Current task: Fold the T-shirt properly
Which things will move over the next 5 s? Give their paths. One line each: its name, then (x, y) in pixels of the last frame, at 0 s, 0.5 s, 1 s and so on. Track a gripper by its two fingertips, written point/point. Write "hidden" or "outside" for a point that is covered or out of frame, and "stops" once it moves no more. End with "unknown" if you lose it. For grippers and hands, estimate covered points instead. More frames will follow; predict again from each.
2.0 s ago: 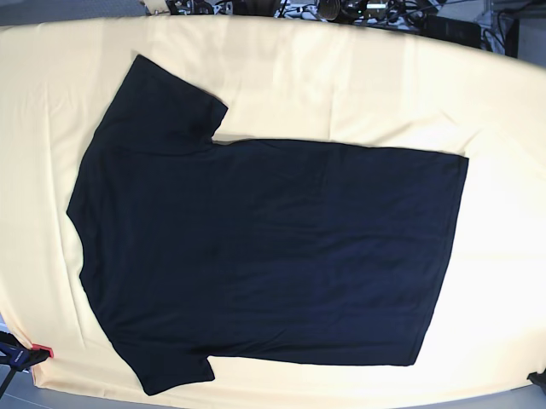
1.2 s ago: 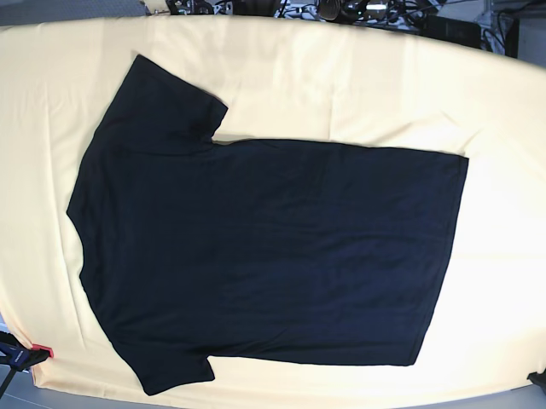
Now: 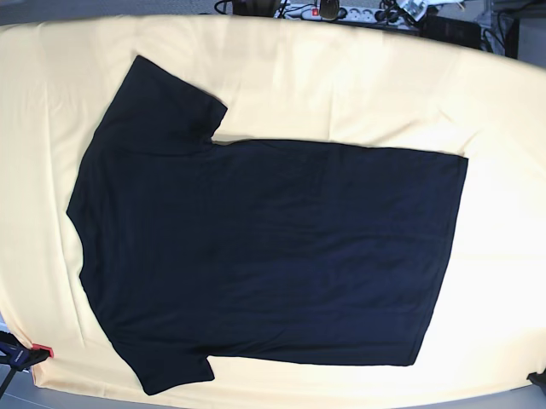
dark navy T-shirt: (253, 239) (253, 239) (253, 239) (253, 239) (253, 239) (253, 241) (252, 238) (245, 211) (235, 171) (235, 177) (238, 207)
robot's left gripper: outside (418, 69)/(418, 69) (453, 134)/(453, 133) (439, 163)/(436, 134) (414, 177)/(413, 175) (417, 184)/(417, 183) (417, 184)/(417, 183) (414, 149)/(414, 147) (409, 84)/(409, 82) (398, 147)/(398, 146) (396, 206)/(396, 205)
robot's right gripper: outside (102, 29)/(101, 30) (166, 73)/(165, 74) (179, 68)/(177, 69) (172, 66)/(164, 74) (176, 66)/(153, 90) (151, 106)/(148, 108) (122, 57)/(120, 59) (116, 1)/(114, 3) (111, 90)/(108, 93) (108, 167)/(106, 169)

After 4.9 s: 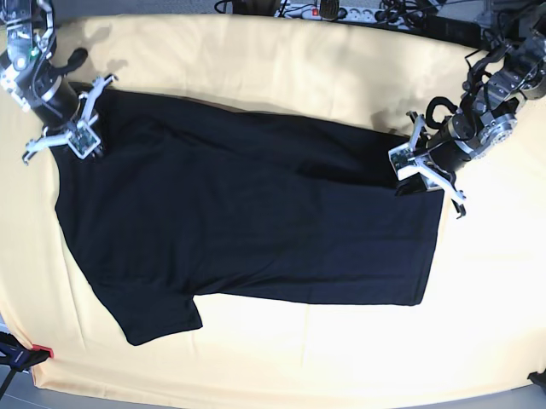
dark navy T-shirt: (238, 205) (239, 215) (239, 216) (239, 217) (239, 218) (239, 216) (239, 197) (238, 165) (239, 149) (239, 137) (240, 129)
robot's left gripper: (390, 200)/(390, 198) (397, 210)/(396, 208) (392, 180)/(387, 148) (406, 161)/(404, 129) (404, 164)/(401, 144) (403, 165)/(403, 162) (416, 131)/(416, 128) (412, 89)/(413, 86) (423, 75)/(424, 73) (425, 53)/(426, 50) (433, 65)/(441, 35)
robot's right gripper: (111, 154)/(109, 156) (106, 188)/(104, 190) (132, 145)/(107, 174) (121, 107)/(99, 136) (104, 127)/(85, 146) (94, 146)/(91, 149) (89, 116)/(87, 119) (96, 62)/(94, 66) (88, 45)/(86, 48) (88, 35)/(85, 40) (90, 36)/(73, 65)

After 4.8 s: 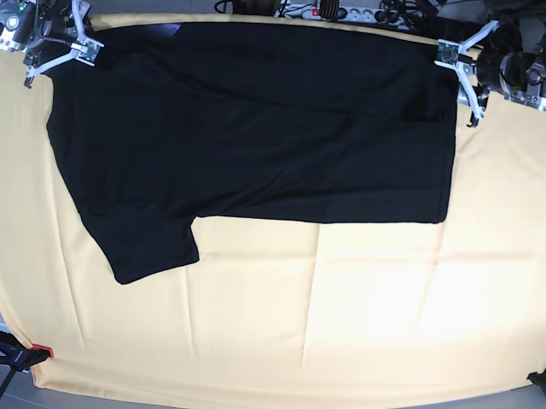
dark navy T-shirt: (240, 130) (240, 129) (240, 128) (240, 128) (240, 128) (241, 130) (241, 131) (244, 143) (247, 155) (245, 156) (238, 145)
robot's left gripper: (434, 68)/(441, 38) (437, 130)/(433, 97) (472, 240)/(448, 226) (441, 217)/(426, 216) (408, 221)/(407, 221) (410, 227)/(409, 227) (410, 228)/(409, 228) (411, 286)/(410, 286) (413, 265)/(413, 265) (426, 223)/(425, 223) (415, 175)/(415, 175)
robot's right gripper: (88, 26)/(72, 54) (67, 75)/(44, 103) (46, 115)/(20, 138) (47, 135)/(20, 156) (55, 169)/(27, 184) (69, 220)/(56, 213) (106, 233)/(103, 232) (98, 279)/(97, 279) (100, 253)/(98, 253) (82, 221)/(81, 222) (81, 217)/(80, 218)

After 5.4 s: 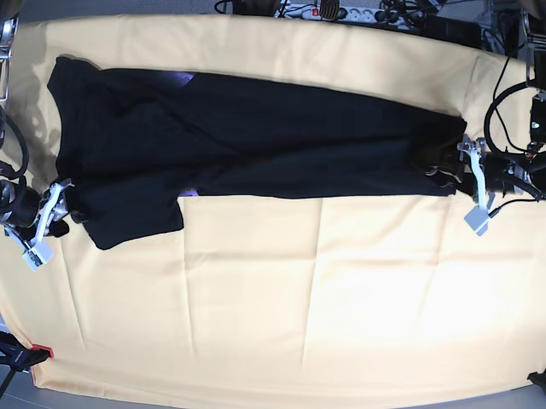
dark navy T-shirt: (237, 143) (238, 143) (239, 142) (243, 139) (245, 137) (246, 137) (246, 137) (246, 137) (246, 137) (265, 137) (302, 136)
robot's left gripper: (420, 174)/(409, 160) (421, 174)/(409, 160) (420, 174)/(407, 160) (419, 174)/(407, 159) (420, 174)/(407, 159) (430, 180)/(418, 166) (454, 184)/(440, 169) (501, 198)/(485, 194) (423, 164)/(410, 163) (418, 159)/(417, 159) (471, 159)/(471, 158)
robot's right gripper: (91, 220)/(74, 231) (117, 227)/(93, 234) (111, 235)/(110, 235) (144, 203)/(142, 205) (126, 124)/(125, 126) (105, 115)/(104, 117) (95, 164)/(81, 184) (127, 135)/(126, 135) (125, 135)/(124, 136) (132, 147)/(125, 151) (150, 153)/(136, 166)

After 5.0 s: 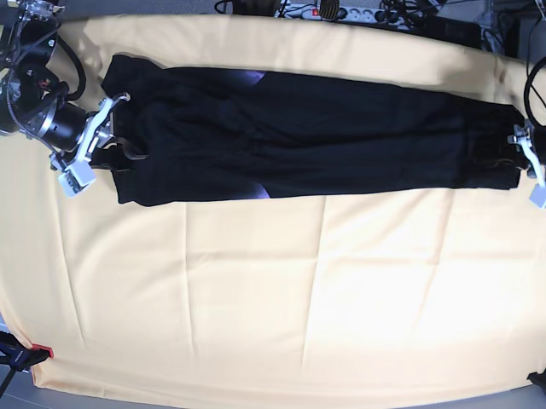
dark navy T-shirt: (302, 136) (276, 135) (253, 135) (253, 135) (253, 135) (247, 135) (217, 137) (207, 141) (245, 142) (255, 143) (259, 141)
robot's left gripper: (471, 159)/(471, 158) (397, 156)/(396, 155) (345, 163)/(341, 157) (345, 171)/(337, 159) (371, 174)/(371, 174) (372, 172)/(372, 172) (385, 175)/(385, 174) (384, 168)/(384, 168) (383, 167)/(383, 167) (380, 168)/(378, 167) (370, 162)/(370, 162)
robot's right gripper: (150, 153)/(136, 166) (161, 146)/(146, 157) (160, 144)/(145, 155) (152, 157)/(136, 168) (133, 140)/(107, 145) (162, 131)/(152, 133) (99, 154)/(96, 155) (156, 159)/(152, 161) (264, 148)/(260, 151) (327, 143)/(298, 183) (316, 175)/(294, 208)

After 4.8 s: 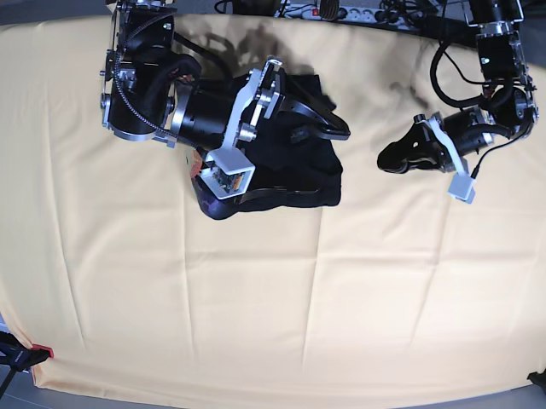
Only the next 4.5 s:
dark navy T-shirt: (259, 142) (259, 139) (258, 136) (254, 142) (253, 160) stops
robot's left gripper: (378, 168)/(374, 165) (330, 129)/(330, 129) (268, 57)/(268, 57) (278, 93)/(278, 93) (307, 192)/(307, 192) (312, 222)/(311, 222) (396, 153)/(396, 153) outside outside outside
robot's right gripper: (346, 127)/(321, 180) (256, 223)/(255, 224) (238, 237)/(237, 238) (224, 205)/(224, 206) (202, 132)/(202, 133) (169, 166)/(168, 167) (111, 103)/(110, 104) outside outside outside

